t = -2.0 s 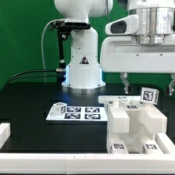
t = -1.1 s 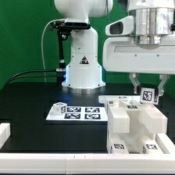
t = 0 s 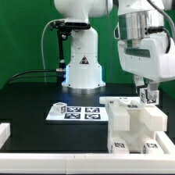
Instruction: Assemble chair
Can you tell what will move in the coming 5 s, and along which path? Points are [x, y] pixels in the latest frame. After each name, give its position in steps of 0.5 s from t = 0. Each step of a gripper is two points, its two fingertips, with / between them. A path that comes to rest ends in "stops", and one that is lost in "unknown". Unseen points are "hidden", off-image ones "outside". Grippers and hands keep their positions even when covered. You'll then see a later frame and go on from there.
gripper: [144, 94]/[150, 97] [140, 92]/[162, 96] [137, 93]/[166, 95] [137, 95]/[168, 94] [146, 94]/[159, 95] [147, 94]/[159, 95] [148, 94]/[158, 96] [142, 93]/[172, 95] [139, 94]/[171, 94] [132, 95]/[160, 93] [140, 95]/[153, 95]

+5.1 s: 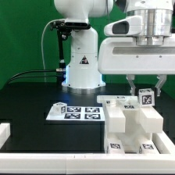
white cube nut with tags: [147, 98] [152, 98] [153, 98] [153, 97] [154, 98] [154, 98] stops
white chair assembly: [130, 125] [136, 124] [137, 124] [137, 123] [137, 124] [137, 124] [138, 124] stops
gripper: [139, 95]/[153, 95] [146, 94]/[159, 96] [151, 94]/[158, 97] [147, 93]/[163, 98] [139, 95]/[169, 98] [143, 97]/[171, 98] [151, 97]/[164, 99] [152, 97]/[161, 99] [150, 94]/[172, 97] [146, 95]/outside [144, 98]/[170, 97]

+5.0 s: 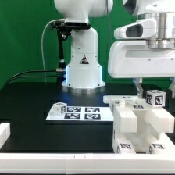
gripper: [144, 98]/[170, 97] [150, 97]/[164, 97] [150, 97]/[161, 99] [151, 96]/[159, 99] [145, 96]/[170, 100] [141, 98]/[173, 100] [147, 99]/[168, 99] [152, 98]/[165, 99] [150, 98]/[161, 100] [142, 98]/[171, 100] [141, 99]/[169, 98]

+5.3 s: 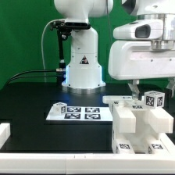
white chair assembly: [138, 125] [137, 125] [137, 125] [138, 125] [138, 124] [135, 123] stops
gripper: [141, 99]/[167, 96] [147, 98]/[161, 98] [148, 98]/[161, 99] [152, 97]/[161, 100] [154, 97]/[159, 100] [158, 98]/[157, 101] [158, 98]/[156, 103] [159, 97]/[156, 104] [154, 83]/[156, 88] [153, 85]/[156, 90] [130, 78]/[139, 80]

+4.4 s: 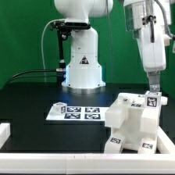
gripper: [153, 85]/[156, 90] [135, 80]/[142, 83] [125, 79]/[142, 80] [98, 84]/[121, 83] [97, 85]/[120, 84] [82, 87]/[102, 87] [76, 89]/[95, 89] [70, 89]/[88, 89] [63, 93]/[81, 93] [62, 94]/[80, 95] [50, 99]/[67, 101]

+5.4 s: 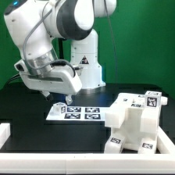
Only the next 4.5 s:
white cube nut with tags: [60, 109] [59, 109] [56, 109] [54, 110] [53, 111] [51, 113] [47, 115] [46, 116] [46, 117] [50, 118]
gripper: [51, 100]/[67, 103] [51, 105]/[65, 108] [54, 106]/[61, 107] [49, 109]/[58, 108] [48, 109]/[57, 108] [48, 110]/[54, 112] [44, 111]/[47, 115] [47, 112]/[44, 117] [49, 114]/[42, 118] [53, 115]/[44, 117]

